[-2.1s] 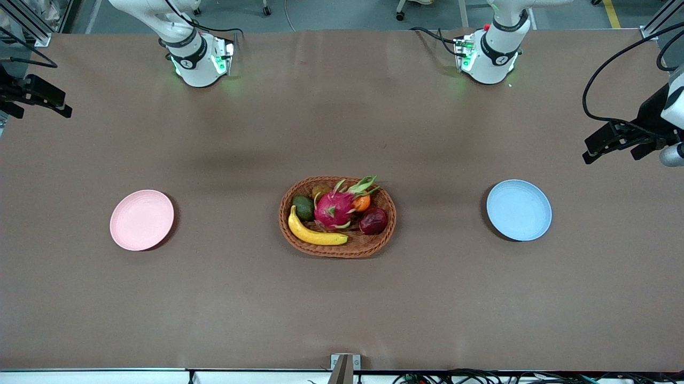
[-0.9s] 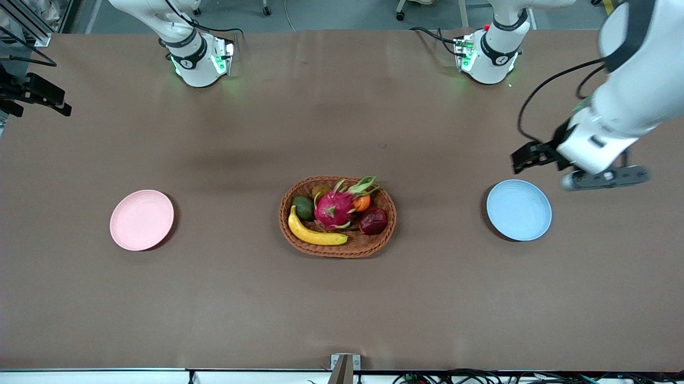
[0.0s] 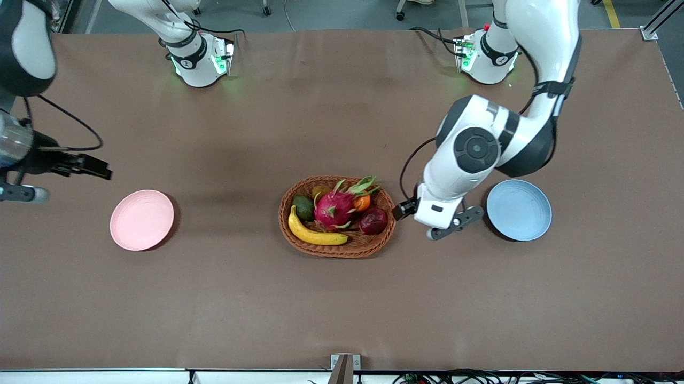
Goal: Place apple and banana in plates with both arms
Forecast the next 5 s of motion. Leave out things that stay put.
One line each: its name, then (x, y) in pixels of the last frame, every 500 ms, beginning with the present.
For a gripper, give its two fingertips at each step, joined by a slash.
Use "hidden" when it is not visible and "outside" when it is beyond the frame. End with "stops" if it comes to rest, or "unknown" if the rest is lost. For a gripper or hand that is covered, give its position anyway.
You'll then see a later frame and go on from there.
yellow banana: (313, 233) (313, 233) (313, 233) (313, 233) (313, 233) (313, 233) (313, 234) (314, 236) (307, 231) (246, 232) (174, 229)
dark red apple: (373, 221) (373, 221) (373, 221) (373, 221) (373, 221) hidden hidden (421, 220) (493, 216) (523, 213) (523, 212)
robot's left gripper: (401, 216)/(430, 201) (365, 221)/(390, 204) (365, 222)/(388, 205) (363, 228)/(386, 212) (360, 233)/(382, 217) (360, 232)/(380, 218) (359, 233)/(379, 219) (410, 231)/(433, 215) (492, 221)/(517, 210) (511, 221)/(535, 213) (514, 215)/(537, 207)
robot's right gripper: (73, 173)/(111, 176) (189, 192)/(221, 201) (249, 200)/(276, 209) (273, 209)/(293, 216) (280, 211)/(297, 217) (285, 209)/(301, 215) (289, 210)/(300, 214) (292, 212)/(296, 213) (289, 206)/(292, 208) (219, 204)/(223, 205) (133, 209)/(136, 211)

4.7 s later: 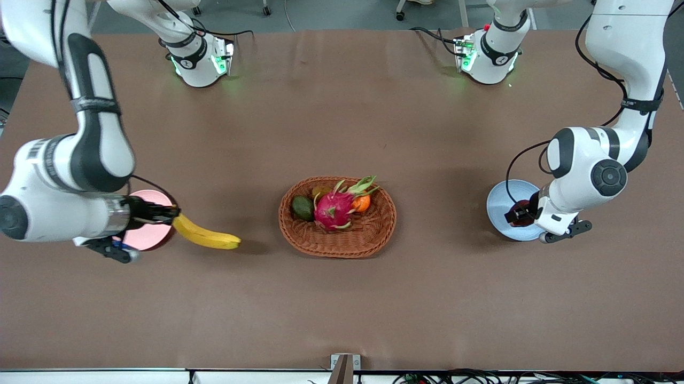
yellow banana: (204, 235) (152, 226) (135, 219) (143, 213) stops
robot's left gripper: (510, 219)/(533, 211) (512, 214)/(536, 206) (511, 214)/(535, 206) (519, 218)/(546, 209) (551, 201)/(584, 194) (591, 170)/(631, 164) (608, 161)/(653, 158) (611, 158)/(657, 155) stops
robot's right gripper: (175, 210)/(179, 211) (113, 207)/(116, 208) (106, 198)/(109, 199) (111, 195)/(116, 197) (99, 196)/(119, 201) (74, 203)/(103, 203) (65, 193)/(98, 197) (52, 194)/(89, 198) (46, 175)/(86, 178) (37, 141)/(79, 144) (31, 116)/(74, 119)

